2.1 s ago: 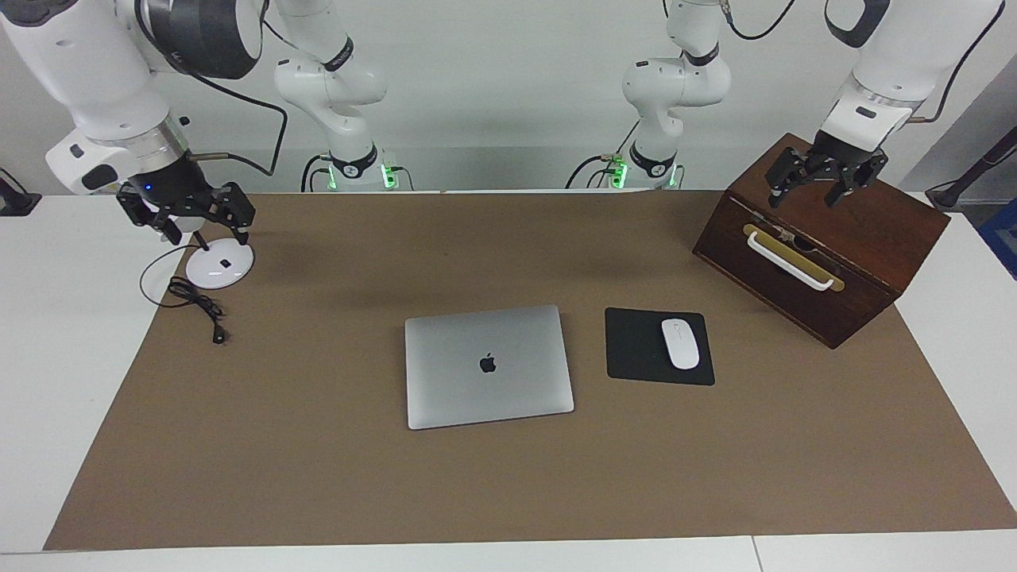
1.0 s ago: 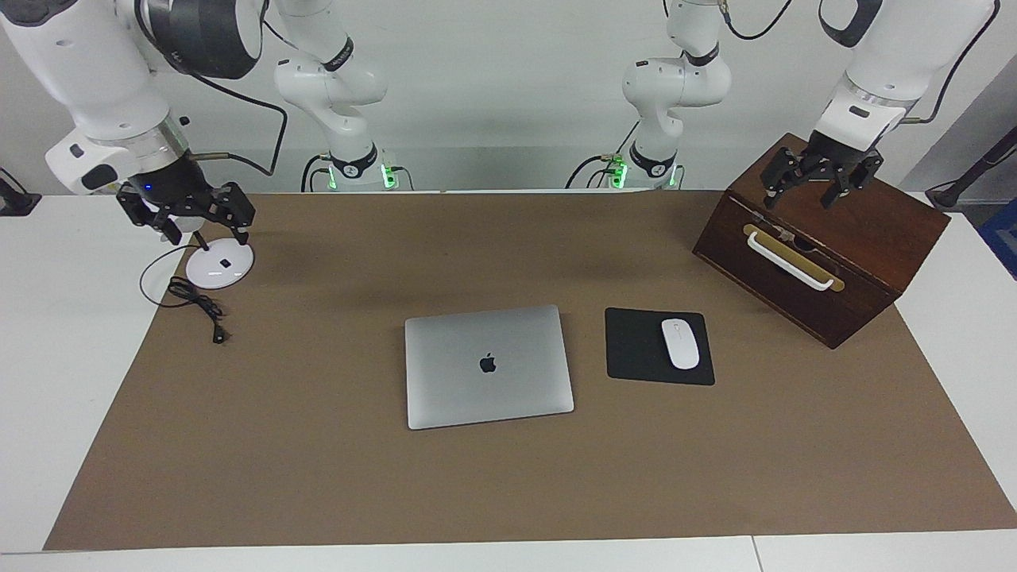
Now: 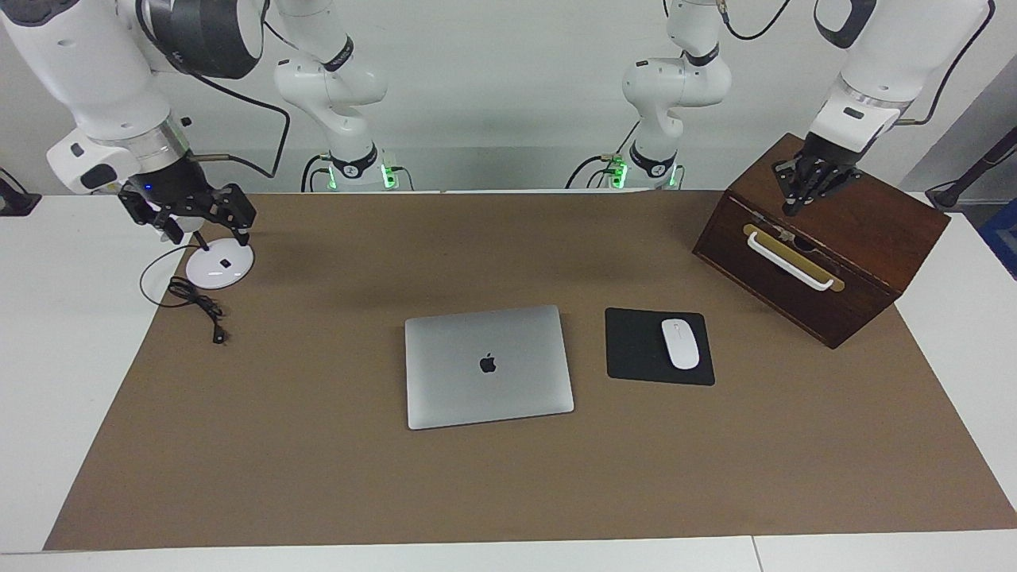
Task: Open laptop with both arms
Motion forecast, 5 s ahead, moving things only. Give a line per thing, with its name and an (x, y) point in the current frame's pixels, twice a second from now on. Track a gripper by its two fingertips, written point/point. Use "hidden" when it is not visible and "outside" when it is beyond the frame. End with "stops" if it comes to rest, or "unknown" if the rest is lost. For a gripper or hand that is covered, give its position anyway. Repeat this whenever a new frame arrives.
robot's left gripper: (788, 210)/(791, 210) (757, 238)/(758, 238) (680, 259)/(680, 259) (627, 275)/(628, 275) (573, 290)/(574, 290) (561, 293)/(561, 293) (555, 301)/(555, 302) (552, 308)/(552, 308) (548, 317)/(549, 317) stops
robot's right gripper: (181, 239)/(243, 241) (244, 239)/(300, 246) (340, 250)/(388, 259) (420, 298)/(460, 306) (465, 336)/(498, 332) (540, 330)/(567, 321) (508, 320)/(528, 316) (507, 286)/(519, 285) (502, 292)/(513, 293) (496, 302)/(504, 307) (493, 308)/(502, 315)

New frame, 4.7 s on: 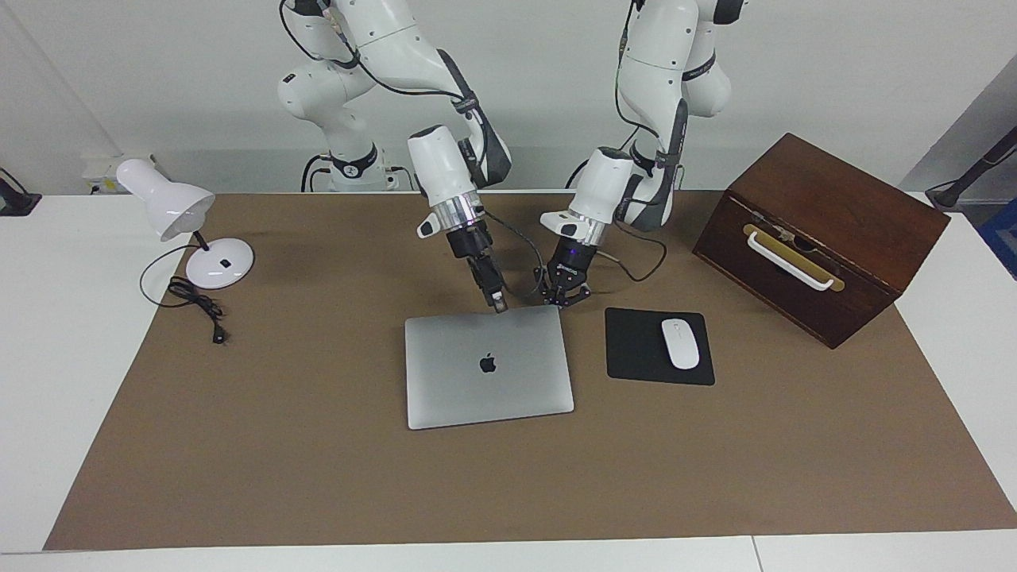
robot's right gripper: (494, 306)/(503, 311) (492, 310)/(500, 318) (498, 306)/(505, 314) (502, 302)/(510, 310) (495, 306)/(504, 314) (485, 315)/(494, 324) (486, 321)/(497, 335) (485, 328)/(496, 344) (474, 332)/(487, 352) (461, 333)/(477, 356) (472, 352)/(489, 376)

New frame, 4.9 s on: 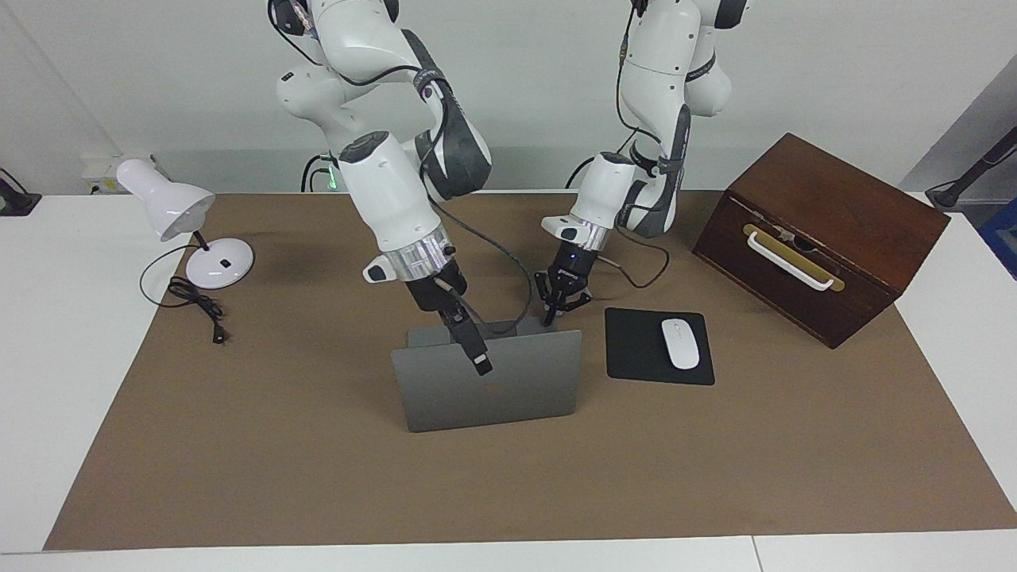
robot's left gripper: (548, 324)/(549, 324) (548, 324)/(549, 324) (548, 324)/(549, 324) (548, 324)/(549, 324) (548, 324)/(549, 324) (548, 324)/(549, 324) (557, 331)/(557, 332) (580, 347)/(580, 347) (615, 369)/(616, 370) (660, 375)/(661, 375) (705, 360)/(706, 360)
robot's right gripper: (468, 347)/(485, 371) (477, 360)/(494, 386) (474, 365)/(490, 392) (464, 378)/(479, 407) (465, 380)/(481, 410) (465, 319)/(484, 351) (333, 230)/(367, 250) (214, 225)/(279, 226) (148, 248)/(222, 243) (152, 292)/(225, 287) (137, 281)/(211, 275)

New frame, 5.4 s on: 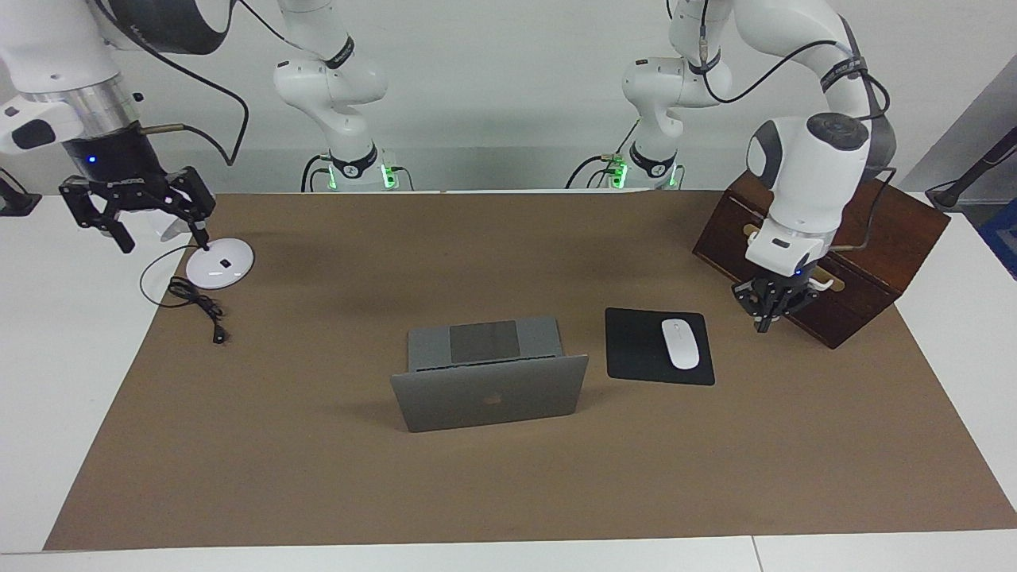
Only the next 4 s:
robot's left gripper: (762, 326)/(763, 326) (797, 248)/(816, 246) (780, 201)/(833, 197) (775, 197)/(827, 194) (774, 198)/(825, 194) (771, 197)/(823, 195) (768, 197)/(819, 195) stops
robot's right gripper: (133, 249)/(202, 243) (154, 235)/(223, 230) (162, 222)/(227, 221) (161, 219)/(225, 219) (160, 216)/(225, 216) (160, 215)/(225, 215) (161, 215)/(225, 215) (167, 212)/(230, 212) (179, 201)/(238, 201)

